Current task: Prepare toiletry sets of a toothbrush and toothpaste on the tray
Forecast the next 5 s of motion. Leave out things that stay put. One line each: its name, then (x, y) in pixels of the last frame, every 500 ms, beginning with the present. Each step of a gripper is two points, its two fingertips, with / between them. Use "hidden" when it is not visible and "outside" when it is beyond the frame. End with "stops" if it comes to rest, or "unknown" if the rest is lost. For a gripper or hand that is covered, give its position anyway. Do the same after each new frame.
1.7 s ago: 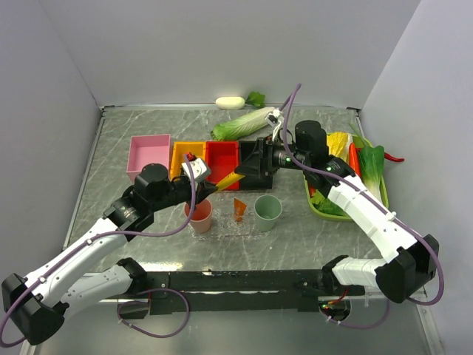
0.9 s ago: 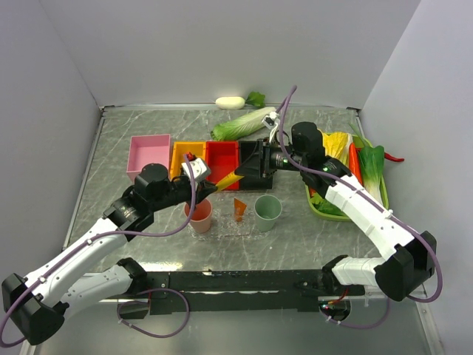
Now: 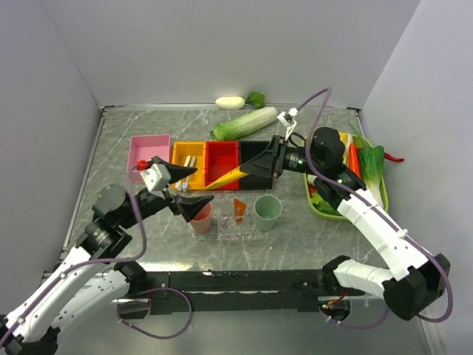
yellow toothpaste tube: (228, 178) (232, 182) (234, 183) (234, 184) (236, 196) (241, 222) (244, 230) (245, 233) stops
robot's left gripper: (198, 169)/(214, 194) (213, 185)/(220, 209) (214, 184)/(219, 202) (216, 192)/(216, 192) (218, 203)/(218, 203) (221, 225)/(221, 225) (223, 233)/(223, 233) (224, 234)/(224, 234) (224, 233)/(224, 234) (219, 210)/(220, 228) (225, 212)/(225, 222)
robot's right gripper: (240, 167)/(243, 166) (247, 170)/(247, 169) (248, 172)/(248, 172) (248, 173)/(249, 172) (250, 178)/(256, 175) (257, 191)/(263, 180) (230, 218)/(232, 209) (219, 225)/(220, 219) (220, 227)/(220, 227) (228, 221)/(228, 221) (226, 217)/(226, 217)

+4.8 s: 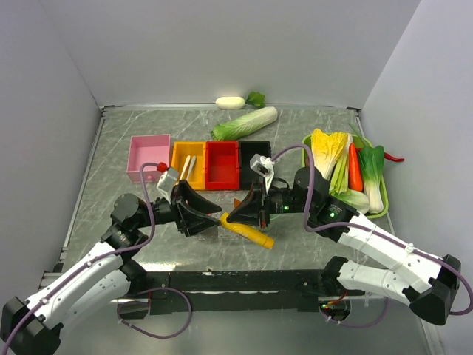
yellow toothpaste tube: (248, 231) (248, 231) (246, 225) (239, 209) (225, 204) (211, 198) (215, 198) (220, 198) stops
robot's left gripper: (221, 209)/(221, 221) (226, 216)/(226, 221) (227, 220)/(227, 220) (221, 205)/(221, 205) (204, 195)/(204, 195) (202, 195)/(202, 195) (207, 193)/(207, 193) (212, 193)/(212, 193) stops
robot's right gripper: (226, 218)/(226, 218) (226, 217)/(226, 217) (227, 215)/(227, 215) (239, 210)/(248, 195) (268, 190)/(286, 178) (272, 189)/(292, 179) stops

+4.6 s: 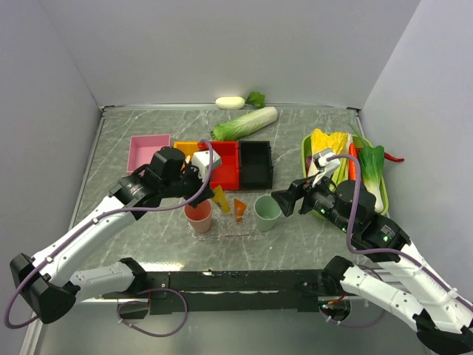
yellow toothpaste tube: (221, 200) (222, 201) (222, 202) (223, 203) (223, 204) (224, 205) (225, 206) stops
robot's left gripper: (214, 194)/(214, 194) (215, 195)/(215, 195) (216, 197)/(216, 197) (218, 198)/(218, 198) (219, 199)/(219, 199) (221, 200)/(221, 200) (222, 201)/(222, 201) (222, 202)/(222, 202) (223, 204)/(223, 204) (223, 205)/(223, 205) (220, 200)/(226, 209)

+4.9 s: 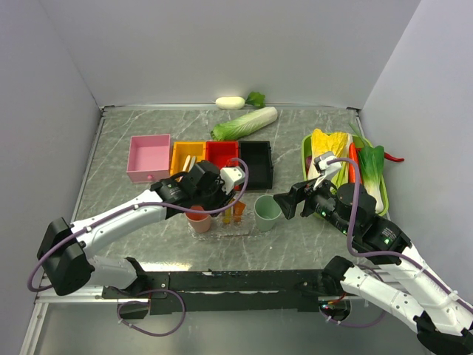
white toothbrush: (183, 173) (183, 173) (183, 173) (183, 173) (183, 173) (184, 173) (188, 172) (187, 171) (181, 168) (179, 160) (181, 156)
robot's left gripper: (220, 201)/(226, 208) (216, 194)/(229, 211) (212, 181)/(228, 202) (162, 160)/(182, 158) (162, 177)/(174, 172) (170, 185)/(181, 181) (175, 186)/(182, 184) (177, 185)/(182, 184) (177, 181)/(180, 180) (173, 177)/(176, 175) (175, 176)/(178, 174)
robot's right gripper: (275, 195)/(296, 184) (275, 195)/(296, 184) (275, 195)/(296, 184) (272, 195)/(293, 184) (268, 195)/(288, 184) (268, 195)/(288, 184) (268, 196)/(288, 185) (268, 196)/(289, 185) (268, 193)/(289, 182) (256, 184)/(276, 172) (200, 180)/(218, 162)

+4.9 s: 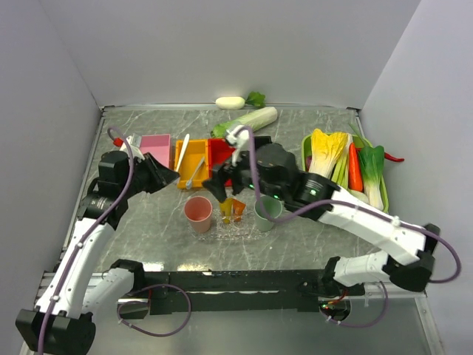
white toothbrush: (181, 156) (181, 158) hidden (174, 149) (187, 155) (205, 174) (210, 187) (210, 190) (211, 192) (207, 193) (204, 189)
robot's left gripper: (175, 176)/(178, 174) (174, 179)/(177, 178) (174, 179)/(176, 178) (174, 181)/(181, 179) (164, 168)/(179, 166) (177, 153)/(188, 151) (199, 165)/(209, 166) (201, 171)/(207, 170) (208, 170)/(209, 169) (199, 172)/(200, 171) (193, 171)/(194, 170)
robot's right gripper: (203, 181)/(221, 163) (186, 166)/(199, 162) (172, 170)/(182, 169) (170, 167)/(170, 167) (183, 165)/(183, 165) (205, 187)/(205, 187) (208, 199)/(208, 199) (208, 203)/(208, 203) (211, 203)/(211, 203) (223, 206)/(234, 198) (223, 216)/(235, 208)

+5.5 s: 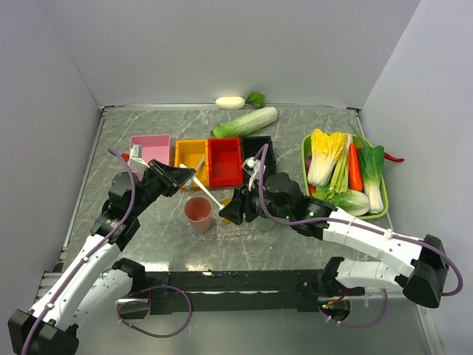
white toothbrush: (204, 189) (204, 189) (204, 189) (203, 189) (204, 188) (211, 192) (238, 207) (261, 235) (259, 247) (258, 235) (255, 233)
robot's left gripper: (193, 171)/(194, 170) (193, 171)/(194, 170) (193, 171)/(194, 170) (193, 171)/(193, 170) (192, 171)/(193, 170) (176, 160)/(189, 153) (161, 150)/(180, 143) (147, 142)/(171, 138) stops
robot's right gripper: (219, 213)/(227, 207) (218, 215)/(225, 210) (214, 213)/(223, 205) (217, 213)/(224, 207) (219, 211)/(222, 208) (225, 214)/(228, 211) (259, 229)/(262, 226) (283, 255)/(285, 252) (279, 263)/(281, 260) (276, 251)/(279, 249) (271, 248)/(274, 245)

